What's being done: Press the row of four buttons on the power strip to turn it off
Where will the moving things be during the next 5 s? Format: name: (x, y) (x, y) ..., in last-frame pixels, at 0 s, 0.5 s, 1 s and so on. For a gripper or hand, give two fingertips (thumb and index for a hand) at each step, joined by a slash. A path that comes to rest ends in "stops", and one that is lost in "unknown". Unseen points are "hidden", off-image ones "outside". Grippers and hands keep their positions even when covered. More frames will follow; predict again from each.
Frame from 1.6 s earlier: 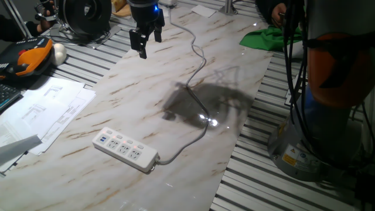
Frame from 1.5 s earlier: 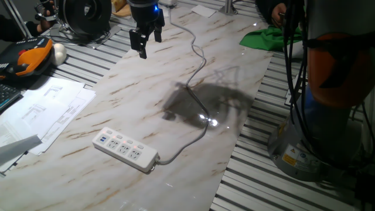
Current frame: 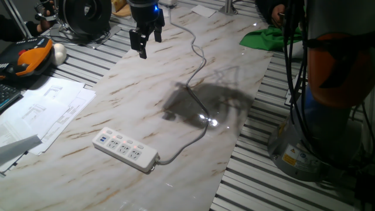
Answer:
human hand on the left: (47, 13)/(52, 4) (47, 13)/(52, 4) (47, 13)/(52, 4) (47, 13)/(52, 4) (47, 13)/(52, 4) (47, 13)/(52, 4) (47, 13)/(51, 6) (43, 13)/(48, 8) (36, 10)/(43, 5) (28, 5)/(34, 1) (29, 7)/(35, 2)
gripper: (144, 56)/(159, 41) (144, 56)/(159, 41) (144, 56)/(159, 41) (144, 56)/(159, 41) (144, 56)/(159, 41) (146, 57)/(157, 43) (151, 56)/(155, 47) (153, 52)/(154, 52) (153, 52)/(153, 52) (153, 52)/(153, 52) (156, 60)/(156, 60)

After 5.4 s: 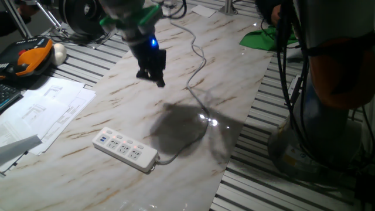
gripper: (162, 87)/(162, 87) (149, 101)/(149, 101) (150, 114)/(150, 114) (151, 115)/(151, 115) (150, 115)/(150, 115) (146, 127)/(146, 127) (141, 141)/(141, 141) (140, 145)/(140, 145) (140, 145)/(140, 145) (141, 147)/(141, 147) (137, 142)/(137, 142)

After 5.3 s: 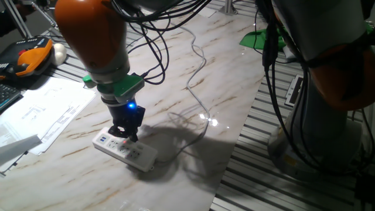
gripper: (135, 140)/(135, 140) (132, 139)/(132, 139) (132, 139)/(132, 139) (130, 140)/(130, 140) (128, 138)/(128, 138) (128, 139)/(128, 139) (130, 141)/(130, 141) (128, 142)/(128, 142) (121, 138)/(121, 138) (117, 137)/(117, 137) (117, 137)/(117, 137)

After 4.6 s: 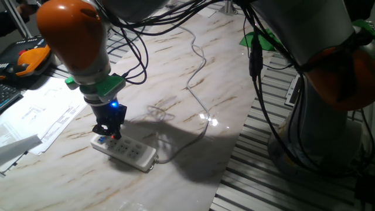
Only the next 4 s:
human hand on the left: (29, 12)/(36, 7) (28, 12)/(33, 7) outside outside outside outside (25, 5)/(31, 2) stops
gripper: (117, 137)/(117, 137) (116, 136)/(116, 136) (110, 132)/(110, 132) (107, 132)/(107, 132) (107, 132)/(107, 132) (113, 121)/(113, 121) (119, 120)/(119, 120) stops

